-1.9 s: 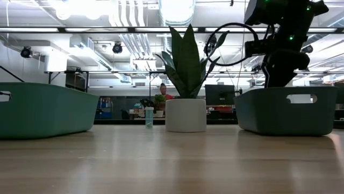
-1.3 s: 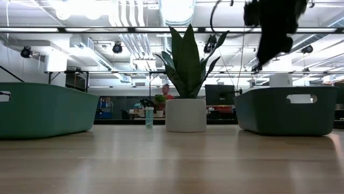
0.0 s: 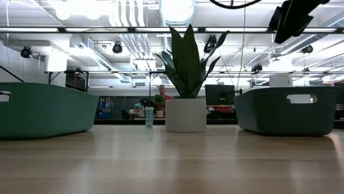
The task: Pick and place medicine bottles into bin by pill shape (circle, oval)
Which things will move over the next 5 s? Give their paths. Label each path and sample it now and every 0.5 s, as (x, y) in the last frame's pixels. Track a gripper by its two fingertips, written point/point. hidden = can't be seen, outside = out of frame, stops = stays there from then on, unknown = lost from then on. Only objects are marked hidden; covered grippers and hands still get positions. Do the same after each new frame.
robot's right gripper: (281, 40)/(274, 52) (321, 31)/(316, 53) outside outside outside outside outside outside outside outside outside

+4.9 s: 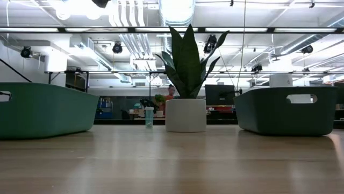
white bottle with pink pills: hidden (185, 16) (167, 41) (165, 33) (165, 33) hidden hidden hidden hidden hidden (165, 0)
robot's left gripper: outside (137, 9)/outside (137, 30)/(132, 15) (151, 50)/(148, 36) (166, 54)/(164, 42) (171, 31)/(169, 24) outside outside outside outside outside
robot's right gripper: outside (192, 21)/(189, 27) (176, 44)/(172, 48) (174, 37)/(170, 41) (174, 38)/(170, 41) (178, 15)/(172, 25) outside outside outside outside outside

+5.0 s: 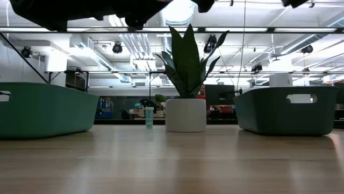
white bottle with pink pills: (165, 0) (185, 12) (184, 16) (184, 16) (178, 22) (148, 32) (91, 52) (74, 76) hidden hidden hidden
robot's left gripper: outside outside (178, 6)/outside (180, 6)/outside (180, 7)/(180, 2) (151, 18)/(153, 14) (91, 42)/(92, 39) (78, 68)/(80, 67) (73, 89)/(76, 90) (73, 91)/(76, 93) (73, 91)/(77, 93)
robot's right gripper: outside (180, 22)/(179, 26) (178, 25)/(179, 29) (178, 25)/(179, 29) (178, 24)/(178, 30) (183, 11)/(183, 22) (182, 13)/(182, 23) stops

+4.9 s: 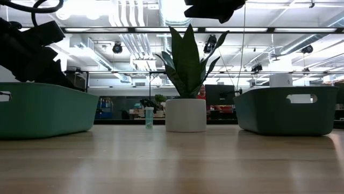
translucent teal pill bottle: (149, 117) (149, 117) (149, 117) (149, 117) (149, 117) (149, 117) (148, 117) (147, 119) (144, 124) stops
robot's left gripper: (74, 91)/(77, 93) (75, 86)/(79, 88) (95, 50)/(98, 48) (129, 55)/(132, 55) (149, 85)/(152, 86) (149, 104)/(152, 107) (150, 106)/(151, 107) (151, 106)/(151, 107) (135, 106)/(136, 106) (142, 107)/(145, 106) (138, 118)/(148, 117)
robot's right gripper: (182, 14)/(183, 24) (182, 15)/(183, 25) (190, 22)/(189, 29) (216, 20)/(212, 28) (226, 8)/(220, 18) (227, 15)/(221, 24) (228, 20)/(222, 28) (228, 20)/(222, 29) stops

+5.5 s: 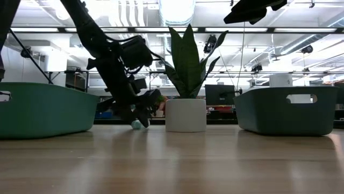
translucent teal pill bottle: (138, 124) (135, 113) (131, 43) (144, 1) (165, 8) (171, 5) (179, 3) (186, 3) (186, 3) (188, 4) (219, 31)
robot's left gripper: (136, 126)/(144, 126) (138, 114)/(140, 114) (134, 46)/(136, 45) outside (173, 4)/(173, 1) outside outside outside outside outside outside
robot's right gripper: (228, 22)/(222, 30) (227, 21)/(221, 29) (219, 8)/(214, 17) outside/(196, 2) outside outside outside outside outside outside (208, 9)/(208, 15)

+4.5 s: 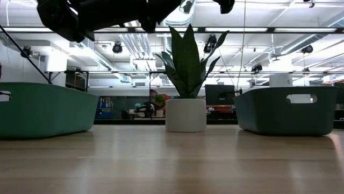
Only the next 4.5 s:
translucent teal pill bottle: (188, 4) (219, 31) (250, 58) hidden hidden hidden hidden hidden hidden hidden
robot's right gripper: outside (208, 9)/(208, 15) (237, 47)/(236, 52) (259, 82)/(259, 84) (267, 100)/(268, 100) (269, 104)/(271, 105) (264, 93)/(266, 95) (274, 42)/(274, 55) outside/(339, 13) outside

